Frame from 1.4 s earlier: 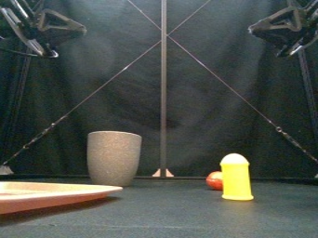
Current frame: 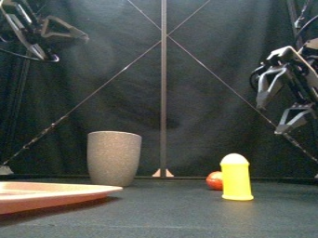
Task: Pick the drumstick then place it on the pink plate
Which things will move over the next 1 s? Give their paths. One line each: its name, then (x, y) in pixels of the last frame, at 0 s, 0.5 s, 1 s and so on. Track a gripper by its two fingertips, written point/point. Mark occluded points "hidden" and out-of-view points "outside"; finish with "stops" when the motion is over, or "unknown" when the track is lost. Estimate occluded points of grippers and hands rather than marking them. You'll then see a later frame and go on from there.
left gripper: (88, 38)/(77, 40) (88, 42)/(75, 44) (87, 47)/(74, 49)
right gripper: (259, 108)/(276, 133) (245, 142)/(267, 159) (228, 170)/(257, 178)

